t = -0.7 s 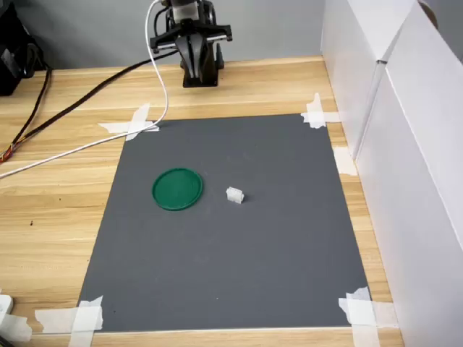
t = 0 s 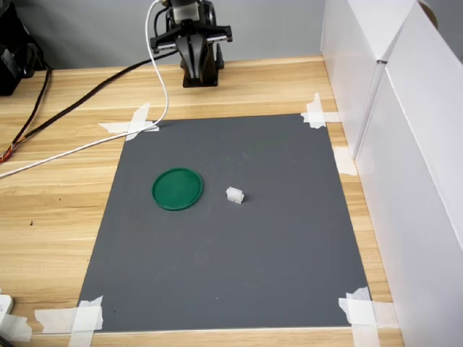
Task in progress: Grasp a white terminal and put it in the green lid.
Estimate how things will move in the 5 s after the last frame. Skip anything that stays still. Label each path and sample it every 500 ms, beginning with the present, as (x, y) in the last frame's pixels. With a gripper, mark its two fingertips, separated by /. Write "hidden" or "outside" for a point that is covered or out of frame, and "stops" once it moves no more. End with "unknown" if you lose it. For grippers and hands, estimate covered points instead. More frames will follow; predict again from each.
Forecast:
gripper: (199, 85)/(199, 85) (197, 69)/(197, 69) (196, 92)/(196, 92) (197, 126)/(197, 126) (219, 126)/(213, 132) (232, 132)/(205, 162) (236, 146)/(217, 177) (246, 167)/(226, 199) (247, 178)/(227, 210) (246, 182)/(227, 214) (245, 181)/(228, 210)

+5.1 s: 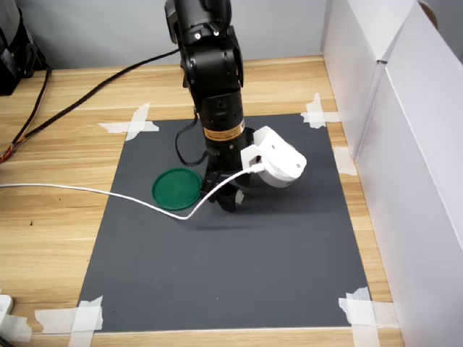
white terminal block: (235, 195) (237, 196) (238, 190) (196, 173) (177, 170) (173, 178) (171, 188) (169, 200) stops
gripper: (245, 182)/(229, 209) (241, 189)/(234, 201) (240, 188)/(237, 193) (197, 164)/(192, 169) (178, 166)/(174, 170) (178, 175)/(174, 179) (184, 173)/(163, 194) (188, 175)/(167, 192) (150, 145)/(150, 145) (143, 45)/(143, 45) (166, 57)/(166, 57)

